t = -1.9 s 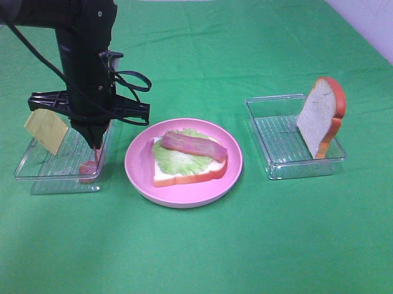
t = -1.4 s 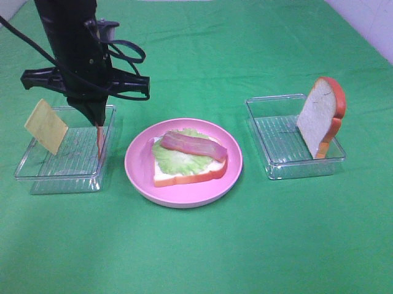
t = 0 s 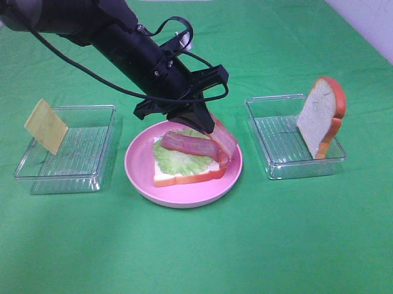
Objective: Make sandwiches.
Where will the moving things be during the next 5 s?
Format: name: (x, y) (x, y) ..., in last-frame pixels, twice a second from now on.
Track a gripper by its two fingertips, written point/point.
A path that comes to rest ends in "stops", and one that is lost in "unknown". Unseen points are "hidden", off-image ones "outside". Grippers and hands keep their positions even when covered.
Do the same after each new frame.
bacon strip: (220, 136) (195, 150) (188, 155) (183, 159) stops
left gripper: (208, 133)/(212, 129) (169, 142)/(173, 139) (154, 141)/(171, 140) (135, 127)/(176, 125) (75, 99)/(122, 99) (16, 86)/(59, 86) (5, 90)/(41, 90) (13, 105)/(48, 104) (21, 119)/(55, 118) stops

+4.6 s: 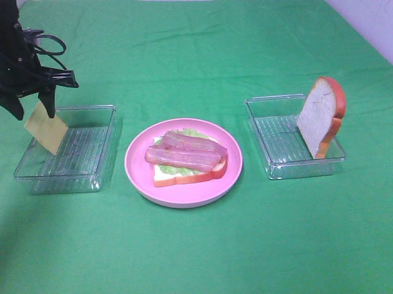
yellow cheese slice: (46, 127) (46, 127) (46, 127) (48, 127) (50, 127) (53, 121) (113, 91) (187, 99) (205, 128) (196, 141) (188, 145)
left gripper: (20, 120)/(52, 118) (21, 121)/(52, 118) (26, 124)/(51, 123) (34, 124)/(45, 123) (38, 123)/(43, 123) (45, 117)/(49, 117) (105, 87)/(109, 84) (183, 97)/(187, 93) (197, 127)/(201, 123) (184, 140)/(188, 137) (152, 116)/(167, 115)

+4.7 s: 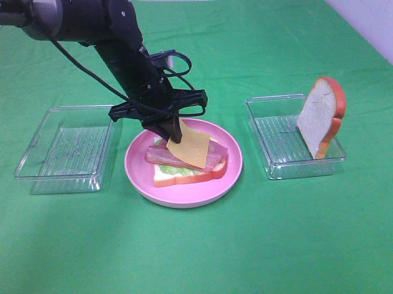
left gripper: (176, 143)/(180, 141) (131, 91)/(155, 93) (87, 39)/(131, 45) outside outside outside outside outside outside outside outside
right gripper: outside outside outside outside outside outside outside outside (338, 109)/(352, 118) (319, 71)/(373, 70) (318, 77)/(365, 83)

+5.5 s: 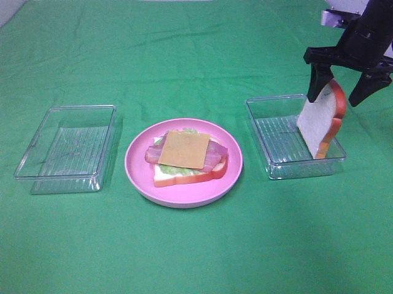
white bread slice: (321, 118) (323, 117) (320, 94) (286, 62) (202, 80) (176, 120) (172, 141) (175, 146) (180, 149) stops
right gripper: (311, 102)/(353, 106) (325, 101)/(345, 99) (326, 77)/(345, 73) (298, 43)/(318, 44) (220, 63)/(239, 72) (193, 105)/(210, 114) (188, 127)/(206, 135) (190, 131)/(211, 144) (200, 126)/(229, 149) (268, 119)/(287, 138) (336, 113)/(345, 127)

